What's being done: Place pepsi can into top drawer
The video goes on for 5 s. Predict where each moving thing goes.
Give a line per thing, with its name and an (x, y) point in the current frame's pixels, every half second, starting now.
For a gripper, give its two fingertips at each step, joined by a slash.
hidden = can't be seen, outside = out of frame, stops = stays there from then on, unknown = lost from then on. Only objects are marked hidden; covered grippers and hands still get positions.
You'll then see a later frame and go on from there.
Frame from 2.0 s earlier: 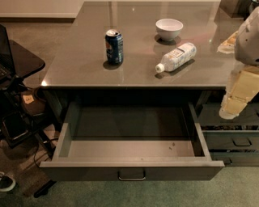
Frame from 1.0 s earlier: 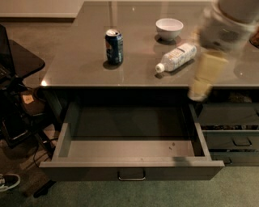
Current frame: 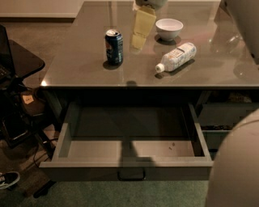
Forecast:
robot gripper: (135, 51)/(134, 9) (137, 52)/(144, 17) (140, 48)/(151, 23) (138, 44)/(150, 26) (125, 46)/(140, 31) (114, 48)/(128, 33) (112, 51)/(124, 36) (104, 56)/(115, 39) (100, 54)/(111, 37) (101, 53)/(111, 38) (103, 48)/(110, 39)

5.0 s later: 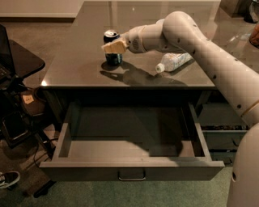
blue pepsi can: (113, 48) (114, 48) (120, 47) (139, 51) (159, 69) (180, 82) (201, 95) (194, 102) (180, 125) (174, 122) (157, 125)
robot gripper: (103, 48)/(110, 39) (107, 47)/(112, 40) (113, 46)/(118, 39) (132, 50)/(137, 43) (153, 67)/(158, 59) (174, 82)/(179, 74) (195, 97)/(201, 88) (188, 106)/(195, 95) (173, 130)/(182, 116) (166, 127)/(175, 113) (151, 131)/(159, 116)

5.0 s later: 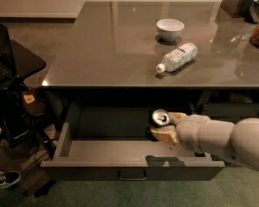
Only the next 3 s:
blue pepsi can: (157, 125) (153, 125) (145, 127) (137, 130) (133, 131) stops
robot gripper: (151, 131)/(159, 116) (147, 130)/(154, 116) (139, 132)/(146, 118) (131, 134)/(137, 121) (128, 135)/(133, 122) stops

